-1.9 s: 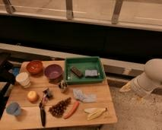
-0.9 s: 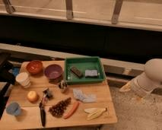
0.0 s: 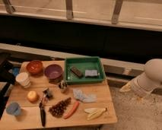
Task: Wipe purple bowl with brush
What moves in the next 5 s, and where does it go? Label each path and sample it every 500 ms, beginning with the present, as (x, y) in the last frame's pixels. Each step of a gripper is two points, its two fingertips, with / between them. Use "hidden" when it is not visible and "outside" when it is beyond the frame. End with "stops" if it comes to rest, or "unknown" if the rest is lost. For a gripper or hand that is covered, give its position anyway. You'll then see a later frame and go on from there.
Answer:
robot's right gripper: (122, 90)/(138, 104) (113, 89)/(129, 100) (96, 87)/(112, 96) (97, 87)/(112, 96) (85, 86)/(100, 92) (71, 86)/(87, 90) (68, 86)/(84, 90) (64, 87)/(80, 89) (56, 88)/(72, 89) (47, 90)/(63, 91) (45, 90)/(61, 91)

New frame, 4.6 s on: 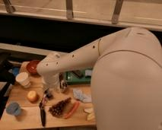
robot's right gripper: (46, 90)/(62, 91) (45, 90)/(61, 91) (43, 93)/(58, 93) (40, 96)/(56, 93) (39, 100)/(54, 97) (39, 101)/(55, 99) (40, 100)/(56, 100) (39, 101)/(54, 100) (39, 101)/(54, 100) (38, 104)/(53, 103) (41, 104)/(50, 104)

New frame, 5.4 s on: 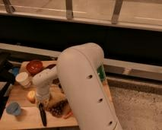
black-handled dish brush: (44, 107) (43, 103) (43, 98) (45, 88) (45, 84) (46, 82) (47, 80) (48, 78) (48, 78) (48, 77) (48, 79)
robot's right gripper: (44, 105)/(45, 105) (44, 103)/(45, 103) (43, 97)/(44, 97) (45, 86)/(46, 86) (46, 80)/(47, 80) (46, 80)/(47, 80) (46, 77)/(47, 77) (48, 75)/(49, 75) (48, 75)/(49, 75) (49, 74)/(50, 75) (48, 76)/(49, 76)

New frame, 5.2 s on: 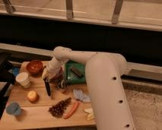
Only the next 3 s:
black-handled dish brush: (48, 80) (49, 80) (48, 80) (46, 79) (49, 79) (47, 77) (42, 77)
robot's right gripper: (48, 77)/(48, 78) (50, 78)/(51, 78) (50, 74)/(51, 74) (44, 76)/(45, 76) (51, 77)/(52, 77) (47, 74)/(48, 74) (41, 75)/(42, 75)

